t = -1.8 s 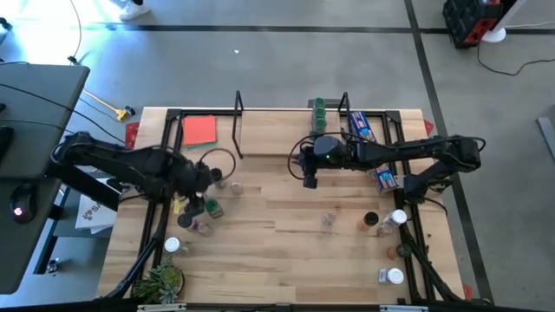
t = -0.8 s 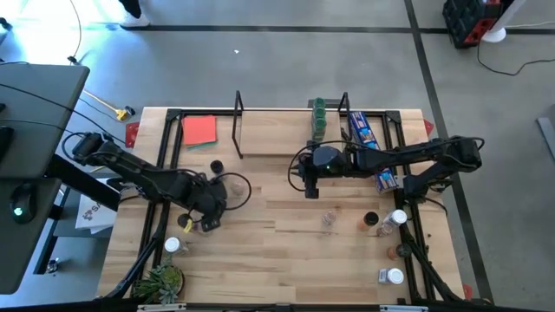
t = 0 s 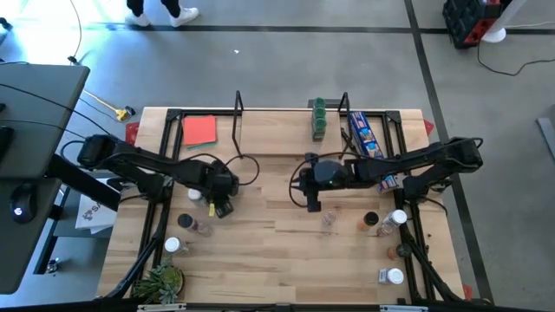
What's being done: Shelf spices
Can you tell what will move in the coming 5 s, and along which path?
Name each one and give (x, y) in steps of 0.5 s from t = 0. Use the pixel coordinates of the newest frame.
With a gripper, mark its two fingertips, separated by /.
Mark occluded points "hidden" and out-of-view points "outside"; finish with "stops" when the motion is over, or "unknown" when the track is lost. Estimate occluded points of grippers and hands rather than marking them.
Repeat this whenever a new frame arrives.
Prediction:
green-capped spice jar: hidden (263, 237) (263, 237) (264, 237) (267, 230) (271, 220) (268, 218) (269, 217) (271, 216) (291, 189) (308, 160)
robot's left gripper: (223, 197)/(225, 202) (257, 209)/(257, 212) (256, 230)/(250, 240) (267, 225)/(258, 241) (263, 223)/(258, 233) (271, 222)/(264, 230) (270, 221)/(262, 228) (271, 220)/(263, 227) (272, 218)/(264, 226) (274, 203)/(266, 214) (276, 199)/(272, 212)
robot's right gripper: (290, 186)/(290, 183) (295, 198)/(294, 195) (294, 238)/(291, 228) (295, 237)/(293, 222) (297, 242)/(294, 227) (285, 232)/(280, 216) (278, 225)/(271, 208) (277, 227)/(268, 209) (273, 225)/(266, 213) (290, 200)/(287, 187) (308, 154)/(308, 143)

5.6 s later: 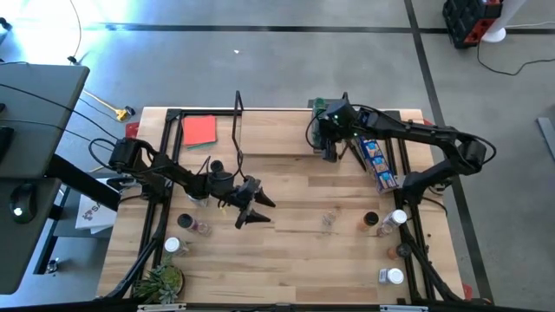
robot's right gripper: (312, 145)/(313, 135) (313, 146)/(314, 135) (314, 144)/(316, 131) (315, 144)/(315, 130) (316, 161)/(316, 149) (320, 158)/(320, 158) (322, 151)/(322, 151) (324, 149)/(324, 148) (320, 156)/(321, 155) (317, 147)/(317, 147) (316, 148)/(316, 148)

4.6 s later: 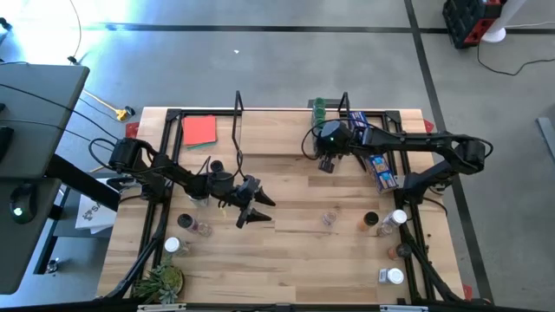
small clear pink spice jar: (329, 218) (329, 218) (329, 218) hidden hidden hidden hidden hidden hidden hidden (290, 117)
robot's left gripper: (275, 206)/(272, 219) (275, 206)/(271, 220) (276, 205)/(272, 219) (276, 205)/(271, 220) (276, 205)/(271, 220) (274, 201)/(271, 216) (273, 200)/(271, 216) (273, 201)/(270, 216) (273, 203)/(270, 218) (251, 194)/(250, 210) (243, 175)/(246, 191)
robot's right gripper: (317, 147)/(317, 147) (314, 150)/(314, 149) (322, 193)/(322, 191) (326, 224)/(324, 206) (329, 226)/(328, 211) (300, 197)/(300, 188) (289, 119)/(291, 112) (296, 123)/(298, 116) (288, 120)/(292, 110) (285, 129)/(287, 115) (295, 172)/(300, 158)

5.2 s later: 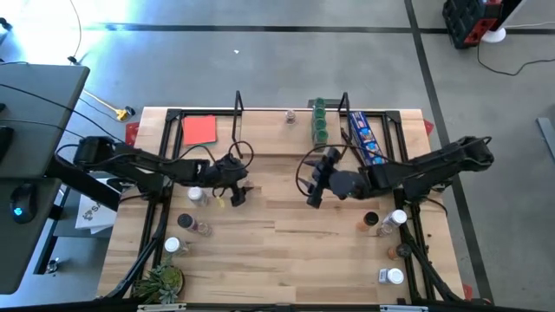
small clear pink spice jar: (248, 187) (248, 187) (263, 168) (278, 149) (292, 130) (291, 127) (291, 125) (291, 125) hidden hidden (291, 125)
robot's left gripper: (248, 173)/(253, 188) (247, 177)/(251, 190) (254, 180)/(257, 188) (293, 142)/(295, 151) (293, 127)/(296, 135) (289, 123)/(293, 131) (289, 121)/(295, 131) (292, 125)/(295, 136) (291, 133)/(292, 136) (291, 132)/(292, 135) (256, 158)/(256, 162)
robot's right gripper: (297, 177)/(303, 163) (297, 178)/(303, 164) (300, 181)/(306, 166) (313, 171)/(322, 157) (313, 172)/(322, 158) (314, 172)/(322, 158) (313, 172)/(322, 158) (313, 172)/(322, 158) (313, 173)/(322, 159) (314, 173)/(322, 159) (310, 179)/(318, 165)

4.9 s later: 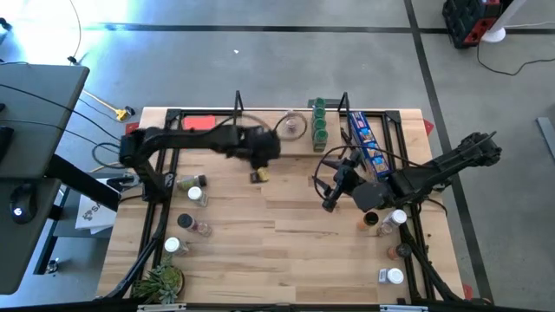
small clear pink spice jar: (205, 229) (205, 229) hidden hidden hidden hidden (260, 231) (260, 231) hidden hidden hidden
robot's left gripper: (265, 154)/(266, 158) (234, 200)/(235, 204) (208, 226)/(206, 239) (206, 217)/(202, 234) (207, 222)/(204, 235) (239, 224)/(238, 232) (287, 202)/(286, 208) (249, 206)/(248, 213) (251, 240)/(251, 246) (261, 225)/(261, 229) (261, 222)/(261, 227)
robot's right gripper: (312, 176)/(320, 162) (299, 196)/(304, 181) (295, 201)/(299, 185) (295, 201)/(299, 185) (295, 201)/(299, 185) (297, 203)/(301, 186) (306, 203)/(311, 187) (297, 227)/(297, 211) (264, 240)/(262, 225) (262, 228)/(263, 214) (269, 229)/(269, 216)

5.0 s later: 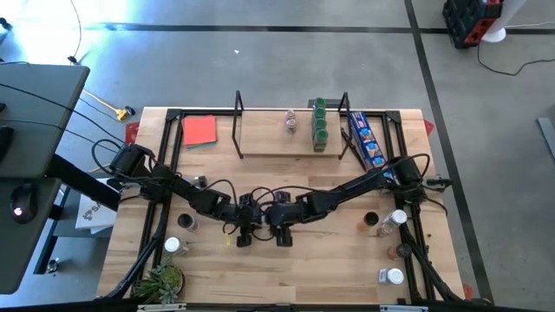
robot's right gripper: (269, 229)/(269, 216) (285, 198)/(286, 189) (283, 148)/(287, 141) (284, 141)/(291, 132) (287, 139)/(291, 131) (292, 150)/(294, 147) (288, 142)/(289, 139) (291, 142)/(292, 139) (288, 139)/(289, 136) (289, 143)/(290, 140) (317, 208)/(317, 204)

